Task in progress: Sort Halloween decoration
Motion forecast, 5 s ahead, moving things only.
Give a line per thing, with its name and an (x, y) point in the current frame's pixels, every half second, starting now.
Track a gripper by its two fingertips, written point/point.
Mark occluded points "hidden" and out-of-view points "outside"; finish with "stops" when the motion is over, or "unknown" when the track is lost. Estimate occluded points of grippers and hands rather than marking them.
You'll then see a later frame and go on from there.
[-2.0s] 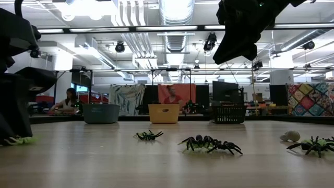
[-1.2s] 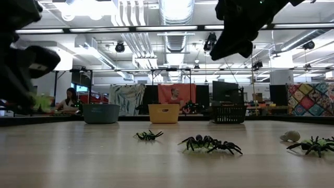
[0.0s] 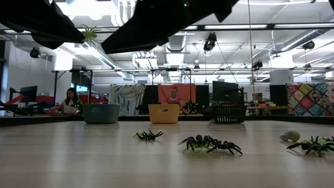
green toy spider: (90, 34) (89, 35) (90, 35) (102, 45) (150, 79) hidden hidden hidden hidden hidden hidden
robot's left gripper: (82, 39)/(82, 39) (82, 40)/(82, 40) (84, 40)/(84, 40) (86, 48)/(82, 46) (82, 59)/(77, 56) (82, 59)/(77, 56) (83, 58)/(79, 55) (77, 59)/(71, 55) (18, 72)/(12, 64) outside outside
robot's right gripper: (105, 47)/(106, 50) (94, 43)/(95, 45) (94, 43)/(94, 43) (99, 47)/(99, 47) (171, 85)/(171, 85) (217, 95)/(217, 95) (219, 101)/(220, 102) (217, 97)/(220, 97) (207, 69)/(209, 70) (196, 52)/(197, 54) (190, 48)/(191, 50)

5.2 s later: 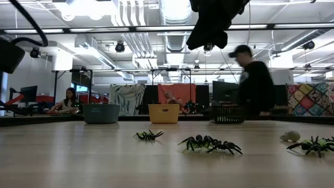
robot's left gripper: outside outside outside (61, 16)/(60, 16) (117, 46)/(117, 46) (108, 81)/(108, 81) (103, 101)/(103, 101) (106, 110)/(107, 110) (103, 110)/(105, 111) (101, 92)/(103, 93) (127, 47)/(127, 45)

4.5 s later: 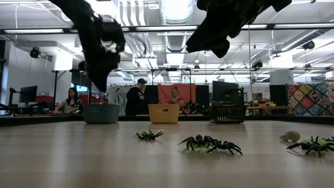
robot's left gripper: (101, 92)/(103, 93) (127, 47)/(127, 45) (131, 46)/(130, 45) (138, 88)/(136, 89) (138, 111)/(135, 114) (139, 135)/(136, 139) stops
robot's right gripper: (188, 47)/(187, 50) (187, 46)/(188, 51) (191, 46)/(193, 52) (185, 69)/(188, 75) (168, 105)/(173, 110) (167, 109)/(171, 113) (164, 107)/(168, 111) (165, 110)/(170, 114) (155, 103)/(165, 112) (156, 107)/(166, 115) (141, 132)/(150, 138)

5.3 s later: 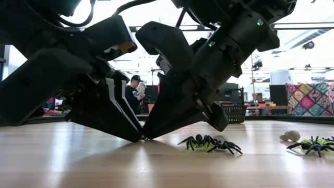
black toy spider: (148, 135) (151, 126) (171, 89) (166, 77) (168, 91) (167, 97) hidden hidden hidden hidden hidden
robot's left gripper: (140, 135)/(137, 140) (130, 127)/(124, 133) (119, 91)/(112, 95) (104, 44)/(98, 43) (97, 48)/(93, 45) (98, 52)/(95, 50) (99, 56)/(96, 53) (100, 55)/(98, 52) (105, 58)/(102, 53) (118, 68)/(115, 66) (127, 100)/(125, 103)
robot's right gripper: (146, 135)/(148, 136) (151, 127)/(151, 127) (174, 90)/(174, 90) (167, 77)/(168, 77) (170, 85)/(170, 85) (164, 100)/(167, 100) (161, 93)/(167, 94) (172, 70)/(176, 72) (176, 49)/(179, 54) (183, 48)/(187, 55) (182, 64)/(188, 74)

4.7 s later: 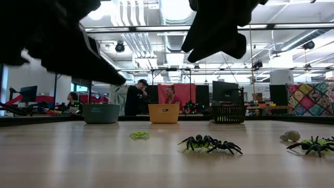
green toy spider: (139, 136) (139, 136) (141, 136) (143, 135) (145, 135) (145, 135) (144, 135) (143, 134) (143, 134) (144, 129) (147, 123)
robot's left gripper: (123, 81)/(121, 82) (129, 110)/(127, 114) (135, 116)/(134, 119) (132, 134)/(132, 134) (133, 137)/(133, 137) (133, 136)/(133, 136) (133, 136)/(133, 136) (133, 136)/(133, 136) (132, 137)/(132, 137) (125, 120)/(125, 120) (127, 92)/(127, 92)
robot's right gripper: (185, 52)/(190, 60) (182, 69)/(188, 80) (160, 91)/(168, 100) (161, 97)/(168, 105) (161, 122)/(170, 128) (162, 135)/(162, 131) (152, 146)/(155, 139) (151, 144)/(154, 140) (151, 141)/(152, 139) (153, 132)/(153, 132) (151, 119)/(151, 119)

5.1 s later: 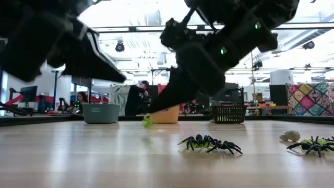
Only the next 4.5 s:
green toy spider: (147, 122) (150, 126) (152, 130) (154, 133) (154, 133) (154, 133) (158, 132) stops
robot's left gripper: (124, 82)/(124, 82) (118, 68)/(118, 68) (140, 115)/(140, 115) (146, 129)/(146, 129) (145, 132)/(145, 132) (151, 118)/(151, 118) (150, 133)/(150, 133) (149, 138)/(149, 138) stops
robot's right gripper: (150, 112)/(150, 112) (161, 105)/(161, 105) (170, 111)/(174, 115) (165, 123)/(177, 132) (160, 120)/(173, 129) (161, 121)/(173, 130) (156, 122)/(168, 132) (166, 134)/(170, 134) (169, 139)/(168, 132) (167, 143)/(166, 138)

